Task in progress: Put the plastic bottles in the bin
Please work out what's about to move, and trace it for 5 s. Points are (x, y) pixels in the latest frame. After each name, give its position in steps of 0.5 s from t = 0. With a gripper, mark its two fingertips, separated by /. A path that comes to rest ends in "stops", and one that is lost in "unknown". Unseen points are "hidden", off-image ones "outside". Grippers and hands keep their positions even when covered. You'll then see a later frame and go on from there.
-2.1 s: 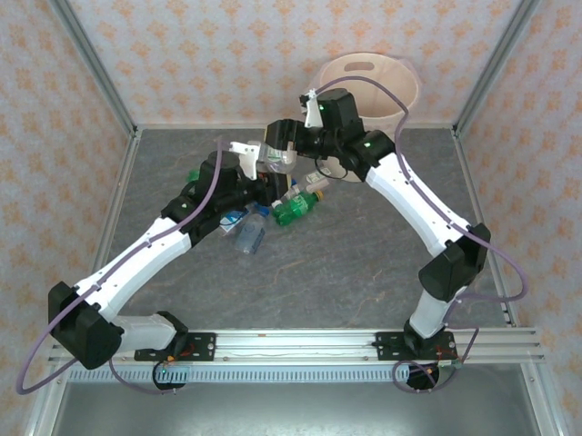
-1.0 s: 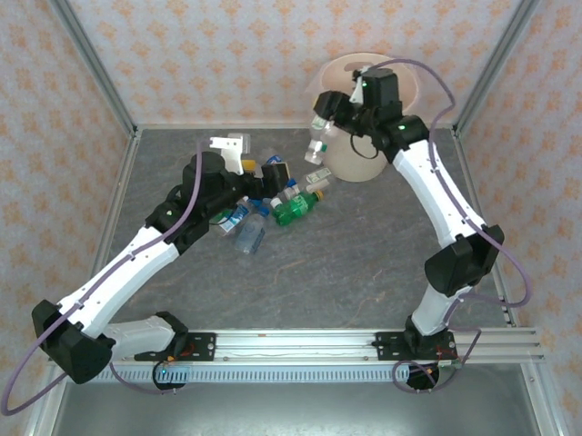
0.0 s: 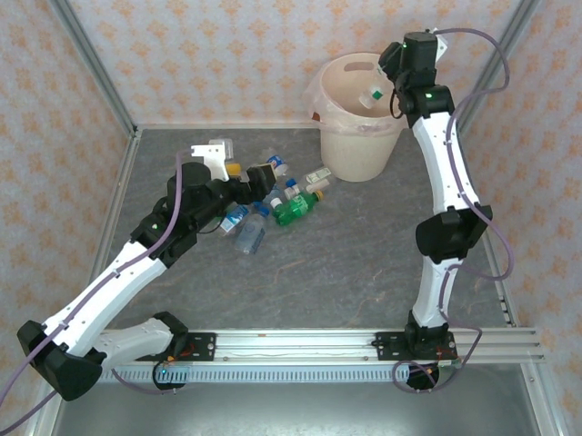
clear bottle with blue cap: (252, 232) (252, 232) (252, 232) (252, 232) (252, 232) (252, 232) (252, 232) (251, 229) (253, 218) (262, 191) (271, 166)
robot's left gripper: (239, 166)/(270, 166) (238, 167)/(269, 167) (236, 167)/(268, 166) (230, 189)/(262, 184) (230, 224)/(258, 220) (234, 240)/(259, 238) (241, 245)/(264, 243) (242, 248)/(263, 246) (244, 241)/(261, 241) (254, 216)/(270, 216) (265, 189)/(280, 189)
robot's right gripper: (393, 53)/(407, 66) (388, 56)/(413, 76) (385, 54)/(414, 76) (359, 60)/(391, 79) (341, 75)/(375, 89) (338, 85)/(372, 99) (339, 91)/(373, 105) (337, 93)/(370, 106) (336, 96)/(370, 109) (322, 100)/(348, 112) (281, 126)/(305, 133)

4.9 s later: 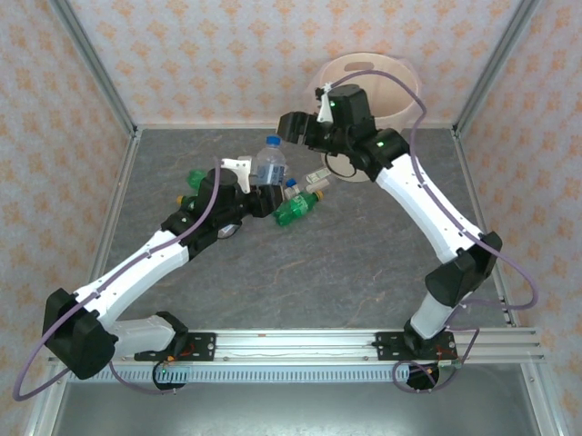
clear bottle with blue cap: (270, 167) (275, 163) (278, 164) (314, 137) (355, 105) (370, 82) (373, 99) (374, 116) (377, 119) (381, 122) (382, 123)
robot's left gripper: (265, 189)/(280, 189) (272, 182)/(286, 183) (274, 183)/(289, 185) (264, 179)/(293, 182) (251, 171)/(280, 172) (240, 175)/(270, 174) (227, 177)/(258, 175) (226, 179)/(257, 177) (227, 193)/(259, 190) (230, 206)/(261, 201) (216, 213)/(247, 206)
robot's right gripper: (281, 127)/(304, 133) (274, 133)/(293, 139) (275, 135)/(284, 138) (283, 123)/(291, 125) (372, 72)/(379, 78) (409, 42)/(414, 50) (394, 54)/(400, 66) (386, 38)/(404, 66) (362, 66)/(387, 90) (347, 122)/(374, 139) (336, 156)/(362, 167)

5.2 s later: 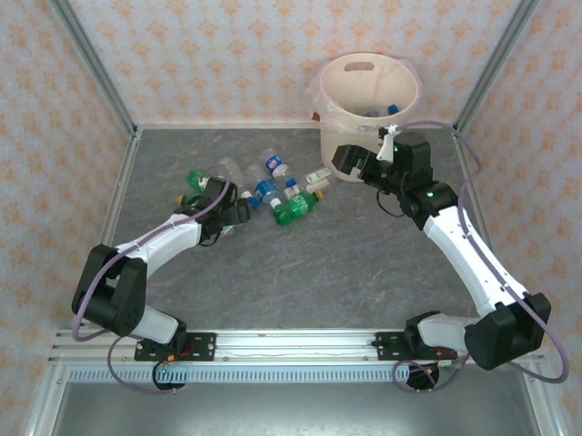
clear bottle with blue-white label: (235, 217) (239, 218) (243, 218) (247, 216) (248, 214) (259, 205) (269, 196) (278, 190) (283, 191) (295, 177) (330, 136)
robot's left gripper: (209, 213)/(240, 208) (219, 219)/(249, 214) (232, 223)/(260, 219) (232, 231)/(256, 230) (238, 233)/(253, 234) (248, 216)/(263, 217) (265, 202)/(281, 204) (267, 207)/(282, 210) (271, 206)/(287, 209) (264, 201)/(294, 208) (241, 179)/(277, 180)
robot's right gripper: (336, 155)/(361, 164) (334, 158)/(360, 166) (336, 158)/(362, 165) (335, 163)/(362, 169) (334, 162)/(360, 170) (324, 158)/(344, 167) (292, 161)/(301, 165) (282, 163)/(290, 168) (283, 165)/(290, 169) (286, 162)/(290, 164) (314, 127)/(318, 130)

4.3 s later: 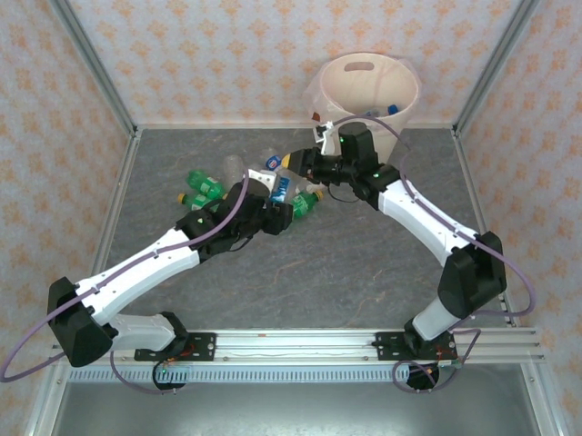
clear bottle with blue-white label: (284, 191) (319, 149) (354, 108) (367, 80) (373, 74) (372, 100) (372, 115) stops
green bottle with yellow cap: (204, 205) (204, 205) (204, 205) (204, 205) (204, 205) (204, 205) (204, 205) (203, 206) (199, 209) (195, 212) (193, 182)
robot's left gripper: (270, 205)/(288, 208) (252, 187)/(287, 191) (225, 172)/(260, 167) (230, 158)/(265, 157) (226, 169)/(259, 167) (209, 169)/(242, 162) (197, 197)/(221, 180) (194, 214)/(214, 195) (197, 224)/(214, 207) (195, 226)/(207, 214) (186, 209)/(199, 197)
robot's right gripper: (284, 164)/(289, 167) (299, 144)/(304, 147) (374, 81)/(378, 86) (406, 51)/(410, 58) (390, 31)/(404, 61) (385, 32)/(404, 60) (373, 42)/(396, 64) (361, 51)/(385, 71) (361, 55)/(385, 76) (354, 56)/(379, 76) (340, 57)/(366, 75)

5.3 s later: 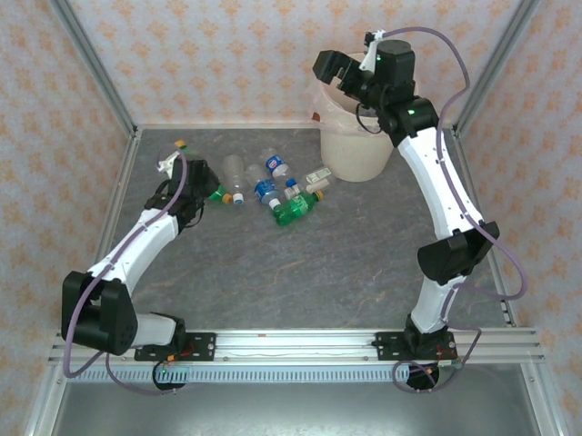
green bottle with yellow cap: (192, 163) (238, 142) (278, 135) (287, 133) (290, 133) (293, 133) (327, 112) (372, 84) (385, 88) (381, 110) (383, 114)
robot's left gripper: (191, 187)/(207, 176) (230, 164)/(248, 160) (268, 154)/(287, 155) (277, 149)/(296, 152) (278, 150)/(297, 154) (265, 148)/(298, 153) (244, 137)/(280, 138) (232, 144)/(269, 142) (217, 151)/(254, 147) (215, 152)/(252, 147) (245, 169)/(277, 169)
robot's right gripper: (318, 62)/(347, 75) (310, 71)/(334, 79) (286, 91)/(301, 94) (282, 107)/(293, 109) (284, 110)/(290, 111) (294, 107)/(300, 108) (361, 73)/(366, 76) (415, 55)/(421, 61) (415, 46)/(423, 55) (401, 43)/(426, 68) (403, 38)/(430, 64)

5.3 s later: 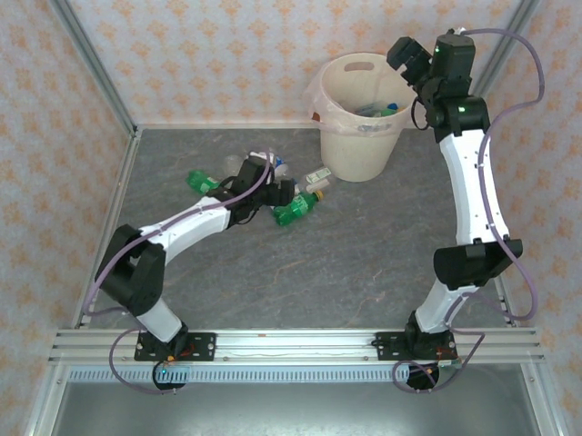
green bottle with yellow cap: (296, 208) (296, 208) (297, 209) (301, 211) (303, 209) (304, 201) (306, 182) (301, 146) (297, 140) stops
robot's left gripper: (258, 184)/(287, 186) (275, 191)/(300, 195) (284, 197)/(307, 202) (288, 205)/(309, 212) (286, 217)/(306, 224) (289, 216)/(303, 222) (290, 198)/(305, 204) (288, 165)/(305, 170) (286, 156)/(303, 161) (285, 155)/(303, 161) (276, 152)/(308, 161)
robot's right gripper: (400, 49)/(428, 74) (403, 57)/(431, 81) (402, 59)/(431, 83) (400, 64)/(428, 87) (399, 65)/(428, 88) (398, 66)/(427, 90) (379, 65)/(405, 85) (326, 78)/(343, 85) (299, 105)/(310, 109) (296, 113)/(302, 114) (300, 110)/(306, 111)

